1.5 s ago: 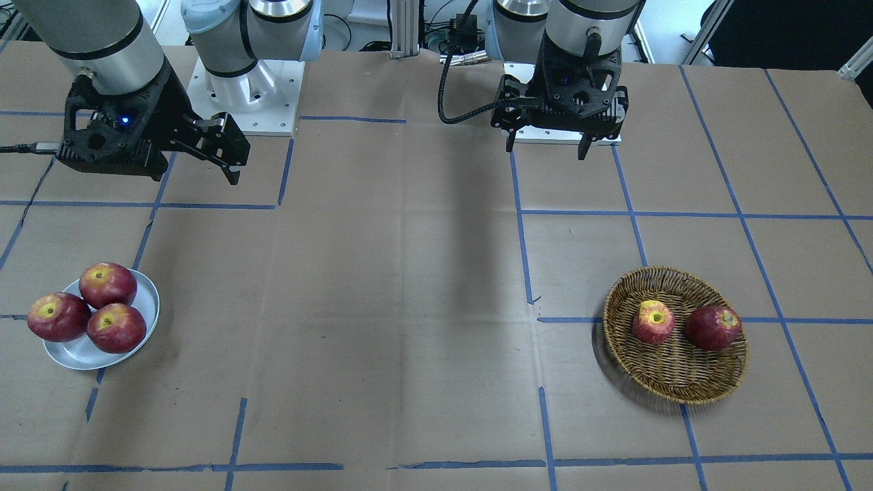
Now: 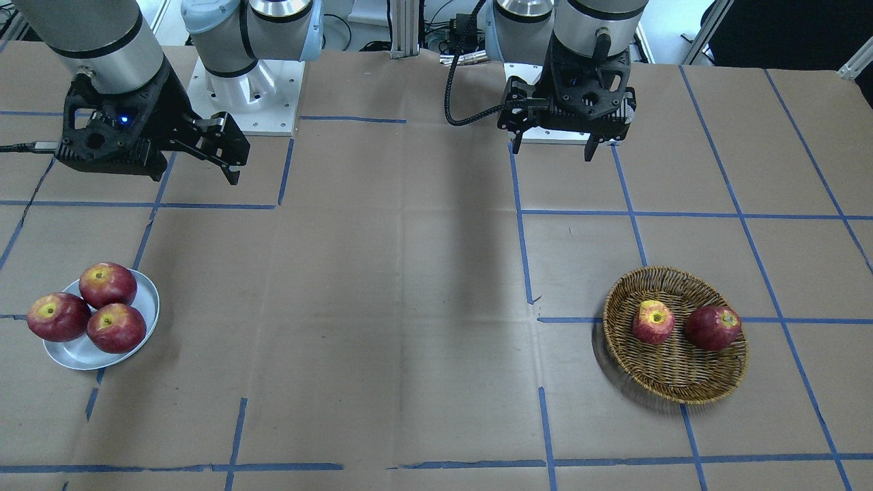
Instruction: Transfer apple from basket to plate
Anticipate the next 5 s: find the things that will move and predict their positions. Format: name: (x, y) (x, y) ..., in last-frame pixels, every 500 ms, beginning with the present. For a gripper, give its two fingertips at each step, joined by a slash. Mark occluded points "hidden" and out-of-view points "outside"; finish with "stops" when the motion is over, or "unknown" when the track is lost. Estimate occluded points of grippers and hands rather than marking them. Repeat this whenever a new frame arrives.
red-yellow apple: (653, 322) (653, 322) (653, 322) (653, 322) (653, 322) (653, 324) (653, 326) (653, 325) (605, 322) (516, 316) (427, 311)
robot's left gripper: (583, 158)/(518, 151) (588, 166)/(523, 156) (628, 206)/(568, 191) (672, 272)/(616, 254) (687, 316)/(636, 296) (682, 329)/(634, 309) (672, 332)/(628, 314) (664, 329)/(635, 317) (642, 323)/(613, 313) (538, 309)/(508, 302) (439, 309)/(411, 304)

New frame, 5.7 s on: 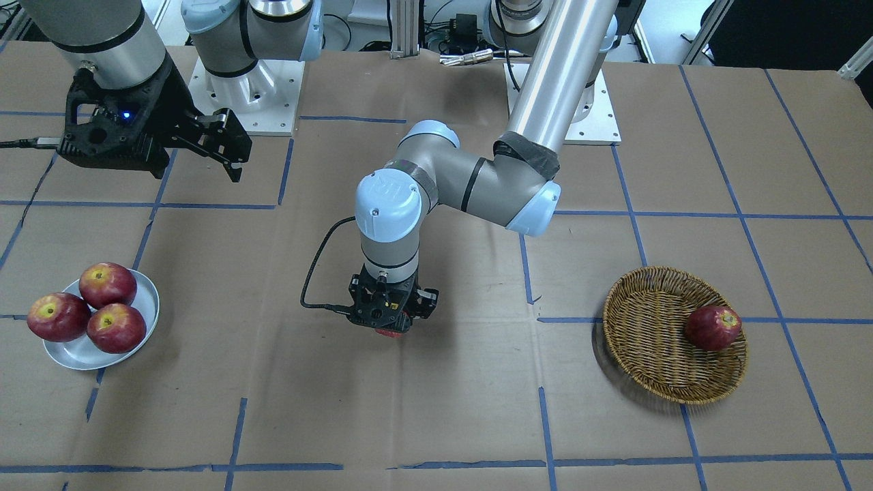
red-yellow apple: (391, 315) (391, 314) (391, 313) (391, 312) (391, 312) (391, 312) (391, 312) (391, 312) (391, 312) (391, 312) (358, 307)
robot's left gripper: (409, 321)/(382, 316) (411, 321)/(380, 315) (418, 319)/(370, 310) (432, 282)/(377, 272) (494, 214)/(431, 204) (583, 164)/(516, 154) (619, 148)/(553, 141) (622, 148)/(556, 142) (623, 146)/(556, 140) (647, 135)/(579, 132) (655, 131)/(588, 129)
robot's right gripper: (236, 175)/(167, 172) (236, 175)/(167, 172) (236, 175)/(167, 172) (237, 175)/(168, 172) (239, 177)/(170, 174) (276, 191)/(208, 189) (357, 227)/(294, 223) (411, 266)/(355, 263) (417, 294)/(367, 292) (417, 303)/(371, 301) (400, 308)/(373, 307)

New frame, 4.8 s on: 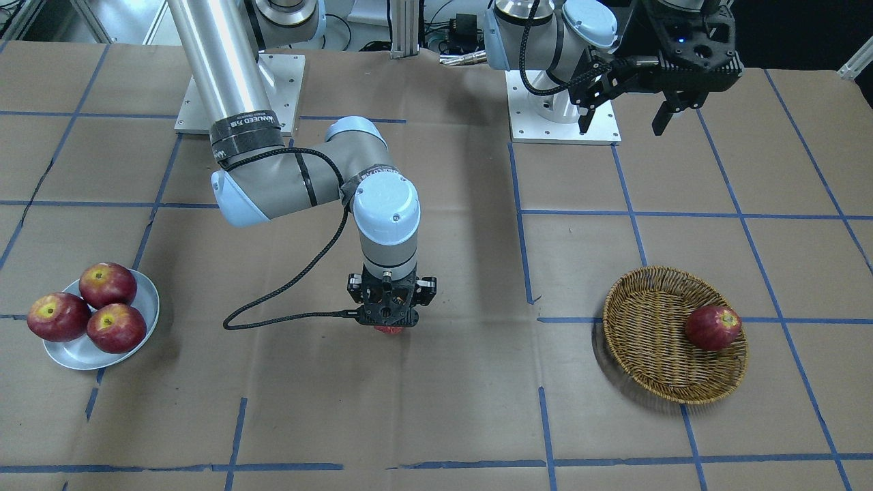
red-yellow apple: (391, 312) (290, 295) (189, 278) (87, 261) (73, 279) (66, 294) (70, 295) stops
robot's left gripper: (654, 132)/(586, 130) (654, 133)/(588, 132) (651, 128)/(586, 127) (658, 127)/(592, 127) (650, 139)/(585, 139) (633, 150)/(568, 148) stops
robot's right gripper: (406, 306)/(377, 305) (373, 296)/(343, 294) (232, 260)/(197, 263) (118, 251)/(83, 257) (96, 278)/(62, 286) (92, 286)/(60, 294) (101, 283)/(69, 292) (93, 275)/(35, 291) (102, 239)/(36, 257) (185, 188)/(121, 197) (249, 166)/(183, 171)

